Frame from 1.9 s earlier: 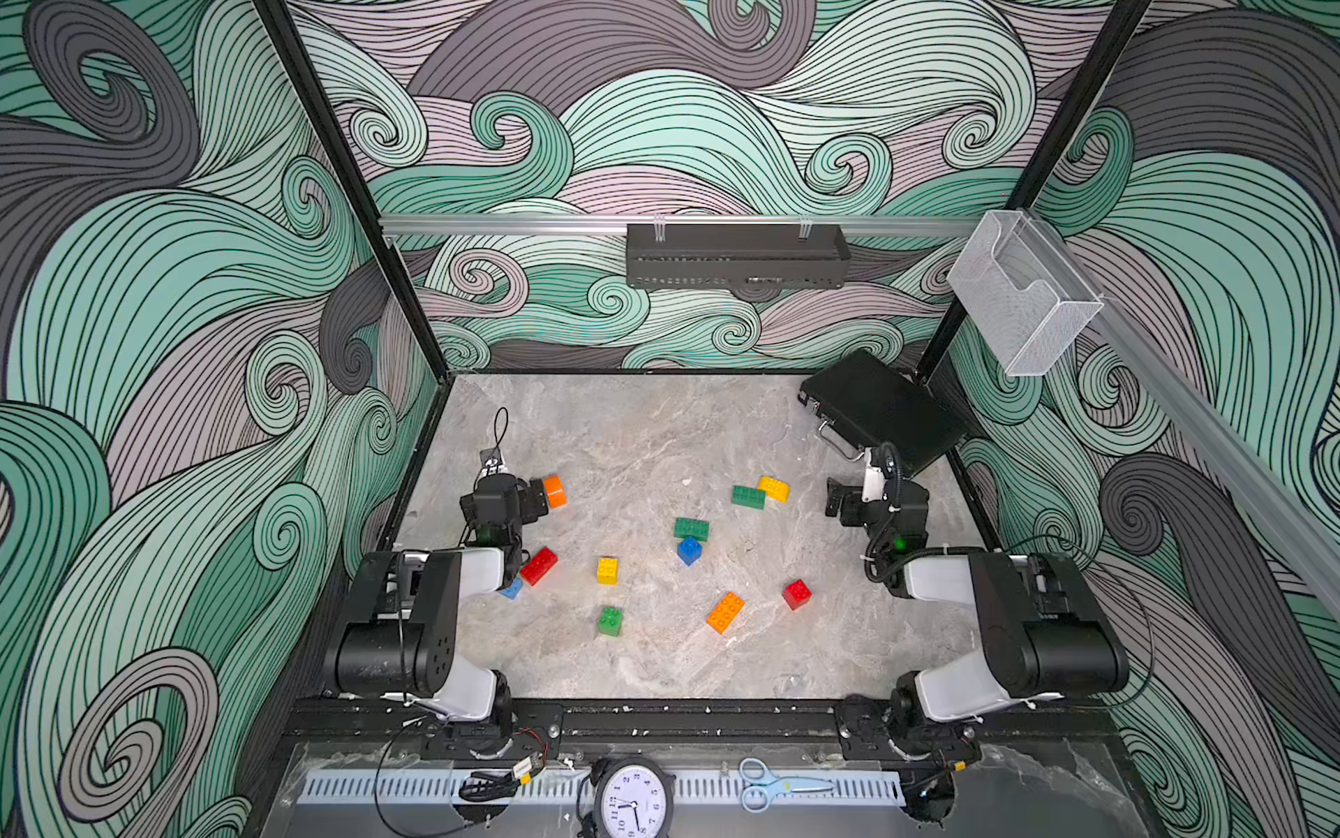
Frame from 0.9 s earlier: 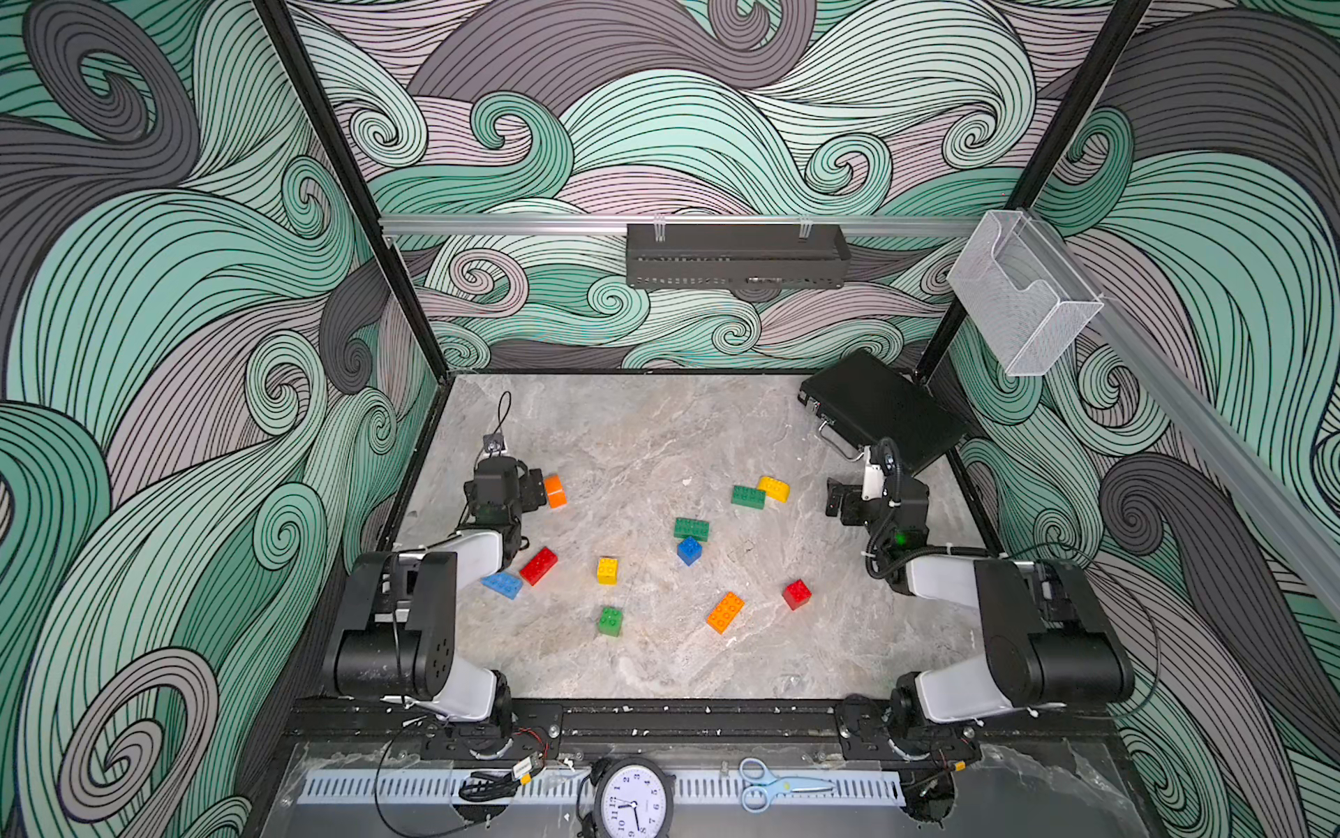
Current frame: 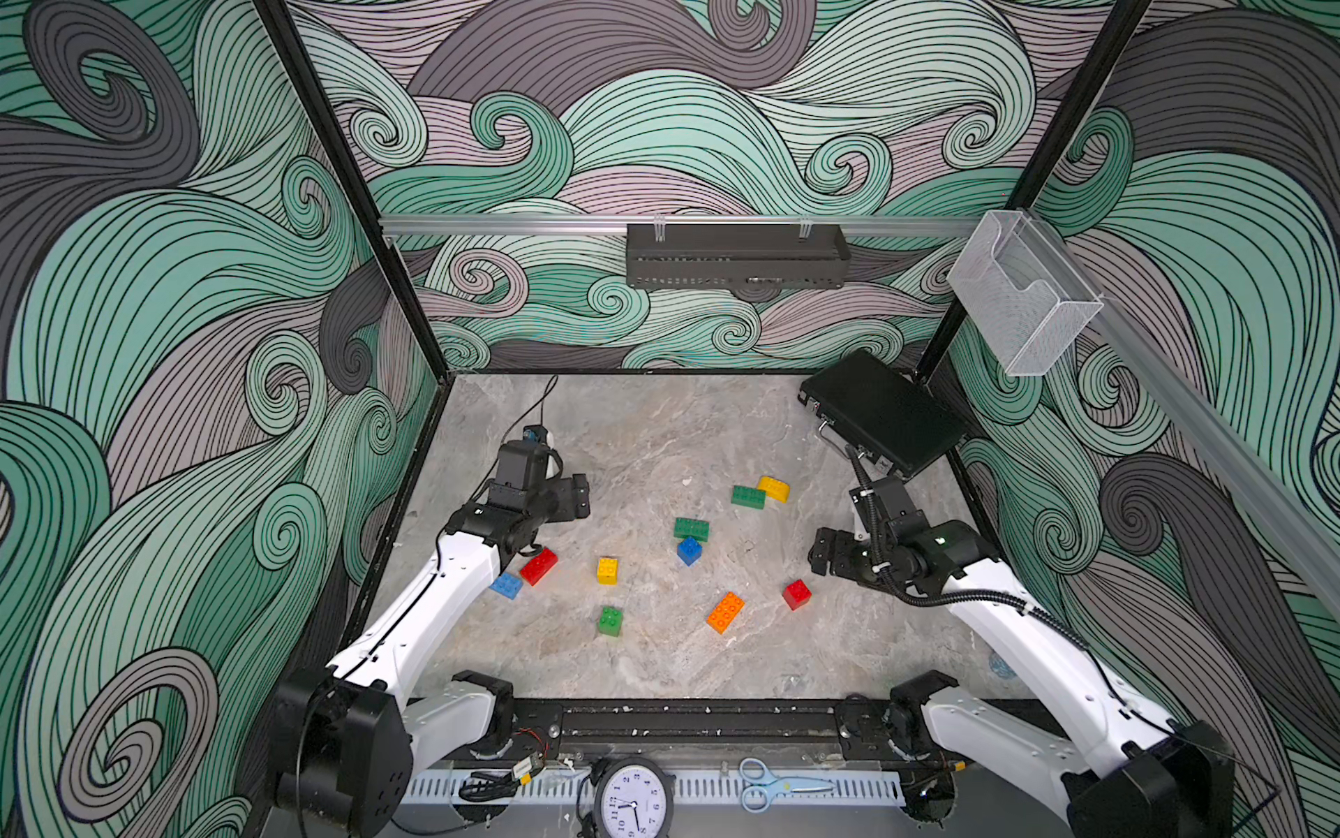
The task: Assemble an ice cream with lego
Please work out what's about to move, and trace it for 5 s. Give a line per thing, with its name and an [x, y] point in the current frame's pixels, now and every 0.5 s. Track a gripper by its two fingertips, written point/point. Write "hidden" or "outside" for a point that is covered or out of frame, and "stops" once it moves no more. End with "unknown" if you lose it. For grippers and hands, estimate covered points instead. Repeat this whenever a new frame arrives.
small red lego brick: [796, 593] [796, 593] [794, 593] [789, 595] [789, 595] [785, 589] [773, 575] [761, 561] [754, 553] stops
robot's left gripper: [537, 490]/[584, 485] [542, 493]/[589, 488] [542, 494]/[589, 489] [541, 494]/[589, 490] [541, 494]/[589, 490] [546, 499]/[593, 492] [550, 502]/[596, 495] [550, 502]/[596, 495] [550, 503]/[597, 496] [555, 518]/[601, 509] [570, 534]/[613, 524]
robot's right gripper: [811, 555]/[864, 570] [788, 581]/[838, 605] [774, 584]/[825, 597] [755, 587]/[802, 595] [766, 589]/[801, 588] [774, 591]/[797, 589] [759, 566]/[776, 564] [743, 548]/[766, 546] [741, 542]/[779, 537] [692, 546]/[724, 530] [677, 557]/[703, 538]

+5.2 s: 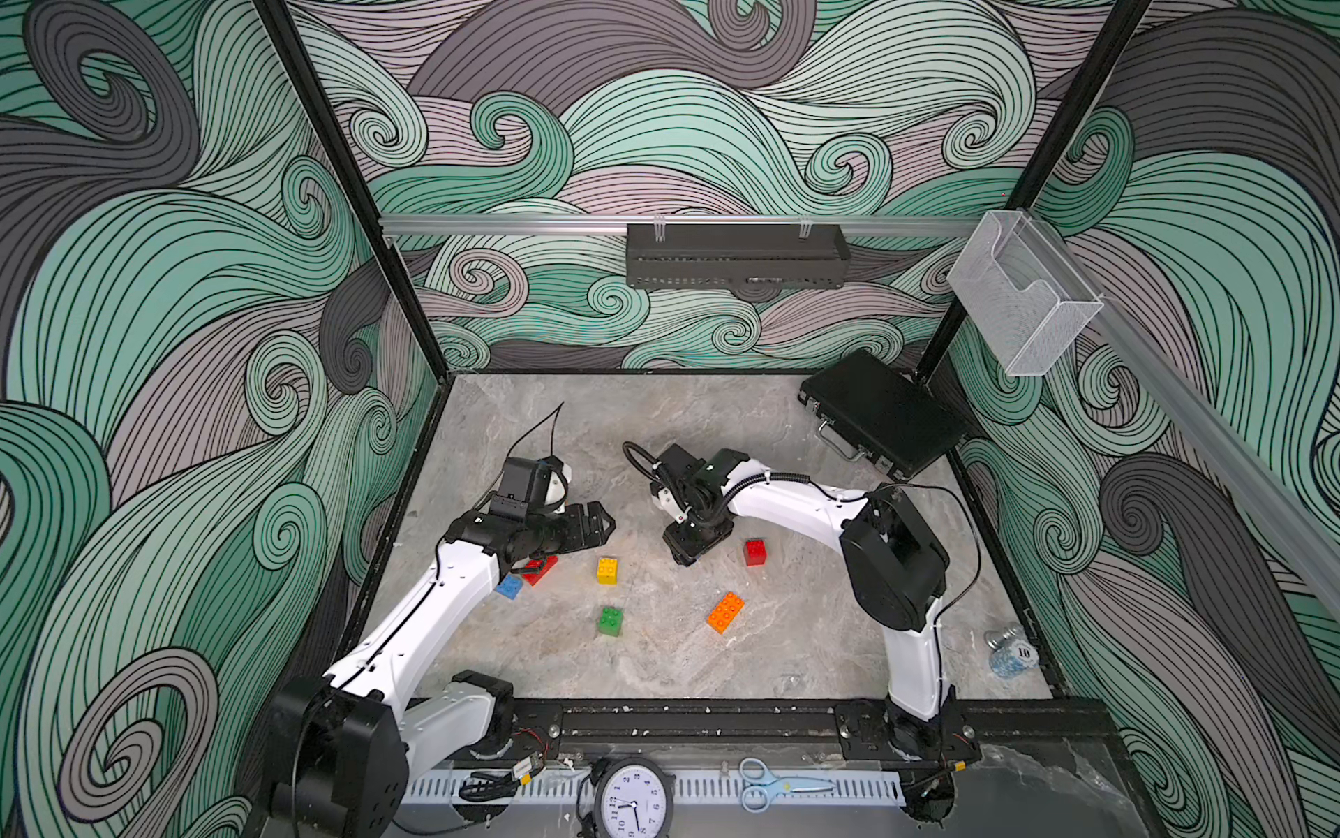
small blue lego brick: hidden hidden [687, 553] hidden [758, 538] [762, 543] [759, 544] [758, 547] [759, 549] [763, 553] [766, 557]
robot's left gripper: [571, 535]/[614, 525] [571, 535]/[614, 524] [570, 535]/[615, 523] [585, 528]/[628, 516] [610, 513]/[651, 506] stops
robot's right gripper: [677, 561]/[701, 544] [675, 559]/[694, 544] [678, 551]/[690, 542] [713, 526]/[728, 519] [751, 532]/[767, 529] [753, 537]/[769, 533] [751, 540]/[766, 537] [751, 540]/[766, 538] [752, 543]/[768, 542] [761, 552]/[777, 552] [761, 553]/[778, 553]

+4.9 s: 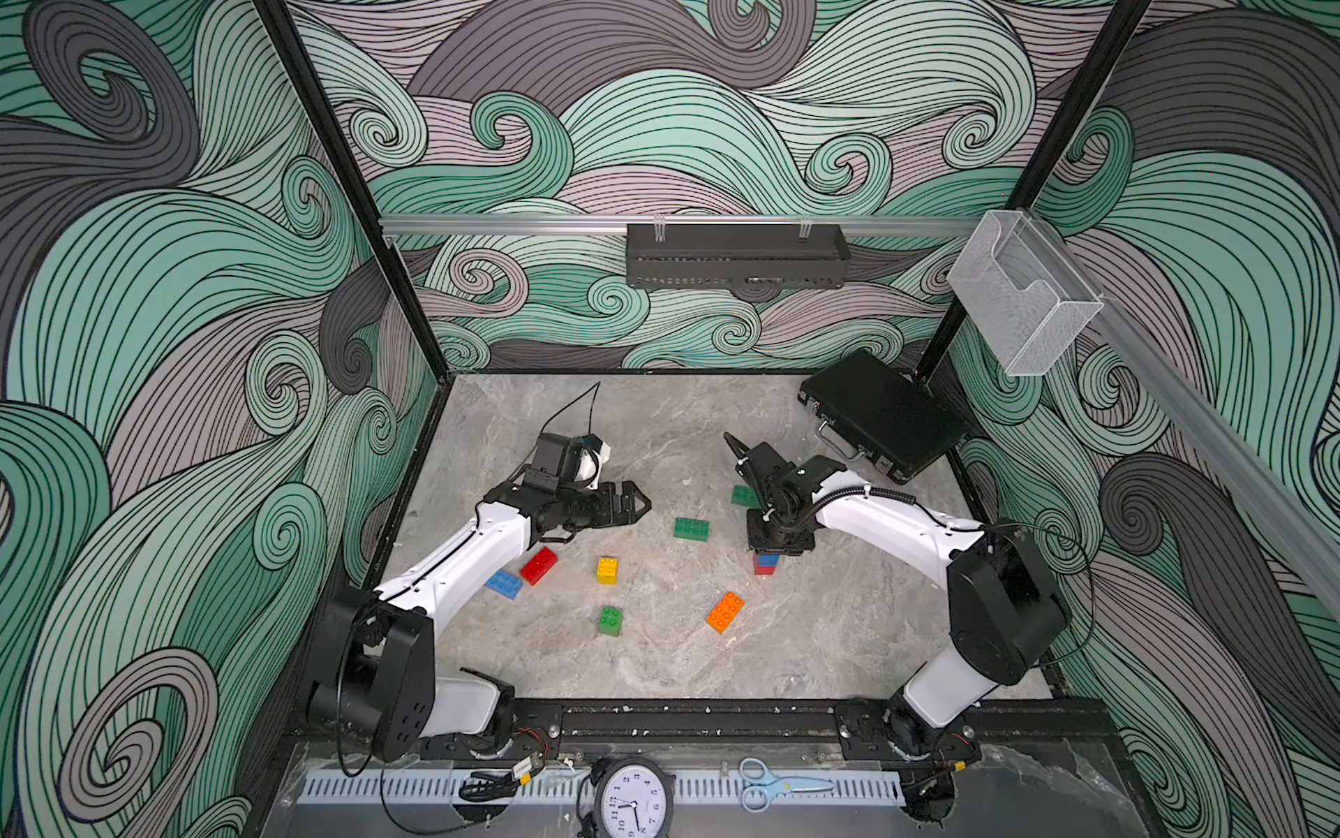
robot's right gripper: [761, 553]/[777, 553] [762, 552]/[778, 552] [762, 553]/[781, 553] [769, 571]/[799, 571] [760, 569]/[795, 570] [759, 569]/[796, 571] [744, 591]/[791, 572] [711, 620]/[748, 585] [706, 624]/[740, 591] stops

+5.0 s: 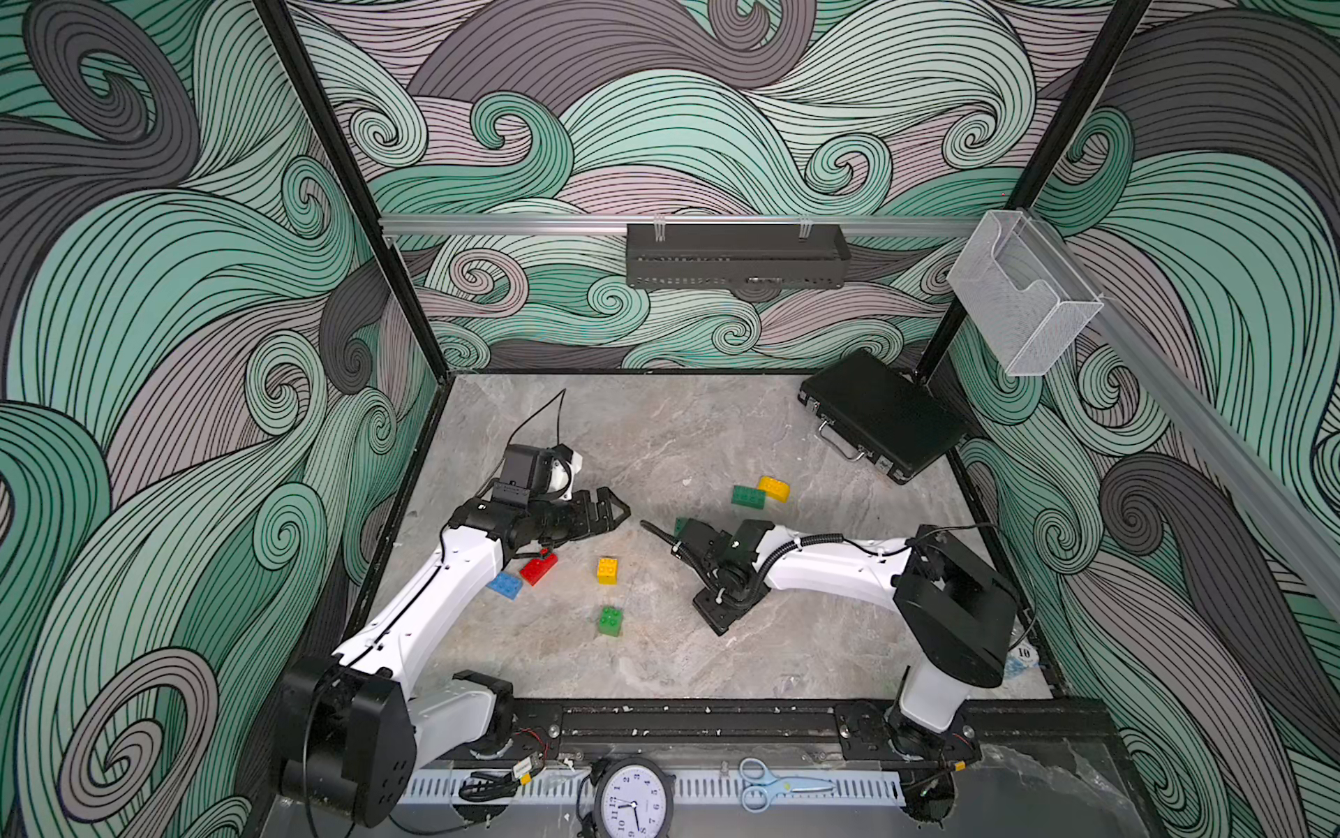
robot's left gripper: [587, 525]/[628, 512] [589, 522]/[630, 509] [614, 516]/[653, 506] stops
robot's right gripper: [713, 622]/[738, 599] [718, 589]/[750, 572] [764, 558]/[801, 553] stops

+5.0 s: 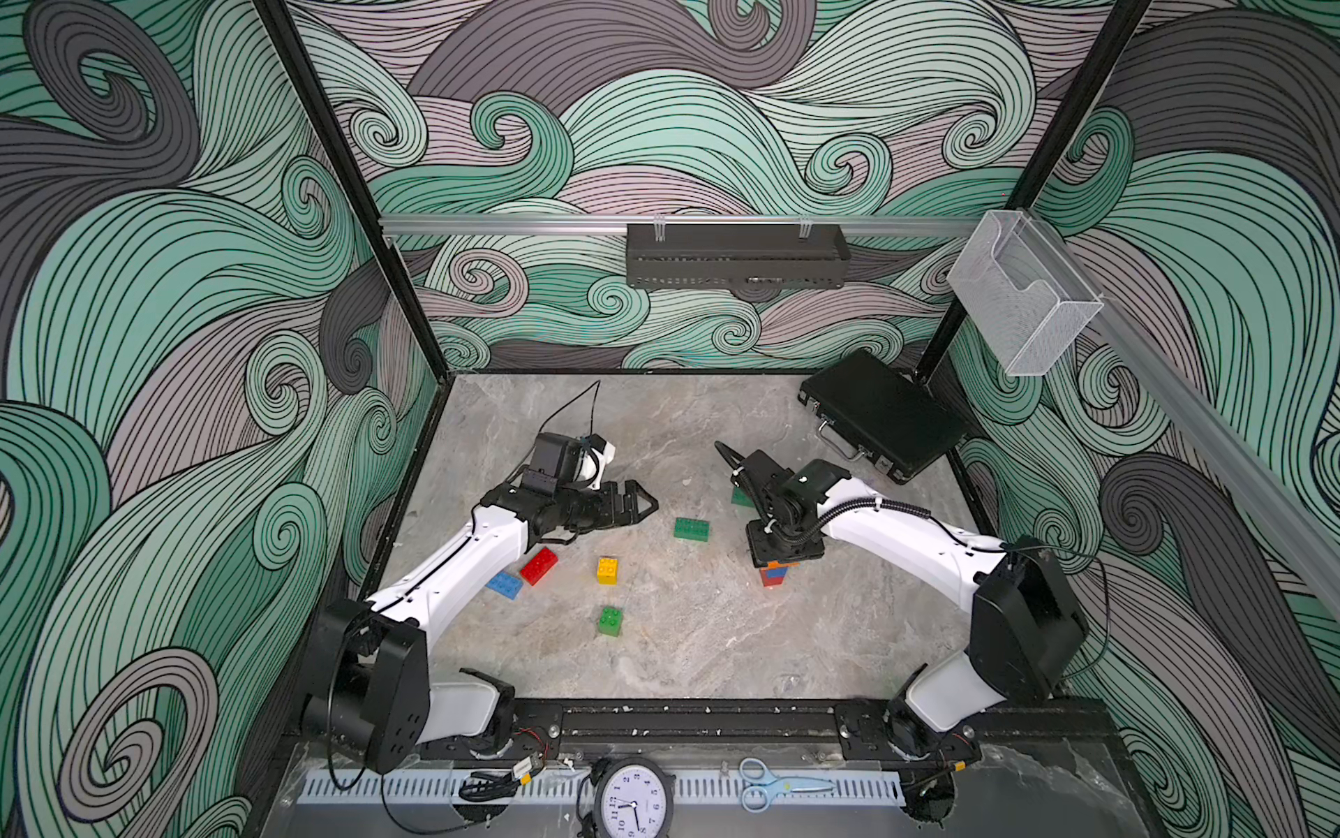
robot's right gripper: [760, 561]/[795, 555] [760, 559]/[796, 556] [761, 558]/[797, 557] [761, 558]/[797, 557] [759, 565]/[803, 564] [758, 560]/[811, 560] [728, 506]/[782, 503] [722, 497]/[771, 494] stops

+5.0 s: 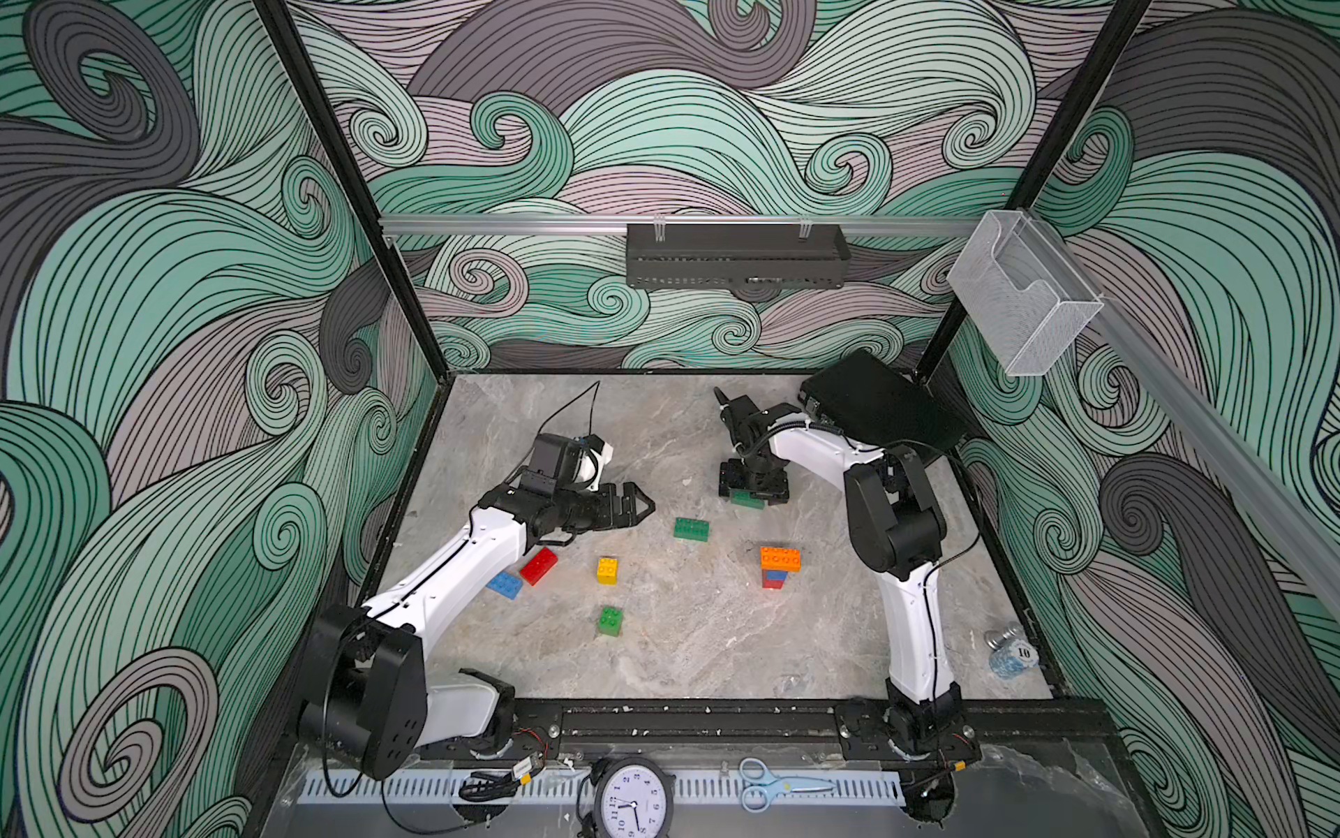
long dark green lego brick: [747, 497] [747, 497] [747, 497] [744, 498] [741, 499] [741, 499] [741, 499] [751, 495] [784, 530] [788, 552] [785, 553]
robot's right gripper: [728, 498]/[769, 502] [727, 493]/[766, 499] [728, 492]/[765, 499] [724, 495]/[760, 501] [725, 497]/[760, 501] [725, 495]/[760, 499] [726, 496]/[757, 499] [732, 490]/[766, 493] [772, 528]/[810, 531] [771, 547]/[809, 549] [765, 549]/[803, 551]

